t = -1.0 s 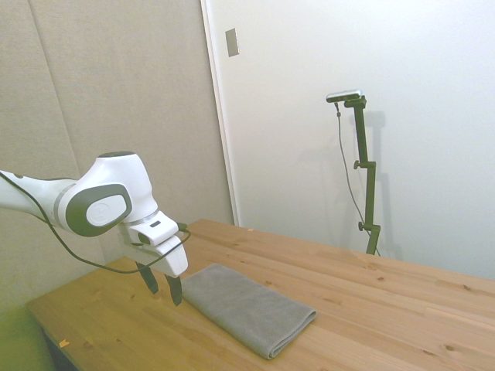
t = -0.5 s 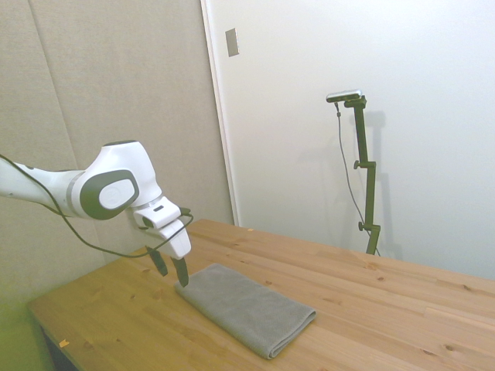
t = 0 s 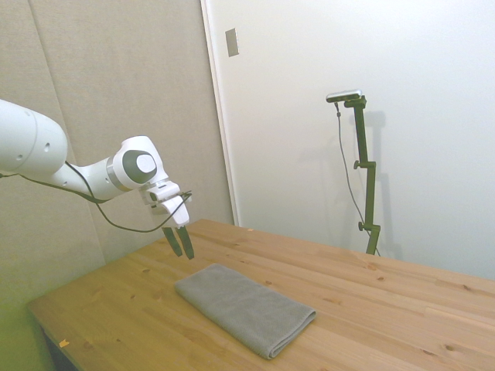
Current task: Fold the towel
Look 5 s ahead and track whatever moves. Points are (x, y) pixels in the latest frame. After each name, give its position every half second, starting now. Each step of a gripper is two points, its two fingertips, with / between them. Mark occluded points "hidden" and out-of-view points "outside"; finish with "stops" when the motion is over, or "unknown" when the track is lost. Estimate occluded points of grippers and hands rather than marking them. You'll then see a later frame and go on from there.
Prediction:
gray towel: (245, 308) (245, 308) (245, 308) (245, 308) (245, 308) (245, 307) (246, 305) (250, 302) (254, 298) (266, 306) (273, 313)
gripper: (191, 256)/(180, 254) (195, 262)/(186, 265) (199, 266)/(191, 271) (205, 271)/(197, 276) (210, 276)/(201, 281) (207, 273)/(202, 275) (205, 275)/(204, 275) (207, 252)/(207, 252) (238, 260)/(238, 260) (260, 278)/(260, 278) (268, 288)/(268, 288)

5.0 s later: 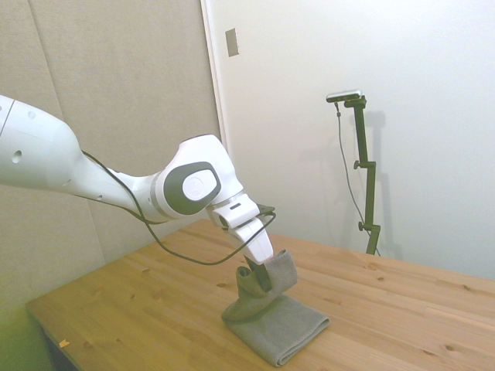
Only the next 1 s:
gray towel: (273, 313) (279, 325) (279, 325)
gripper: (268, 288)/(268, 288) (276, 290)/(274, 289) (268, 285)/(258, 278)

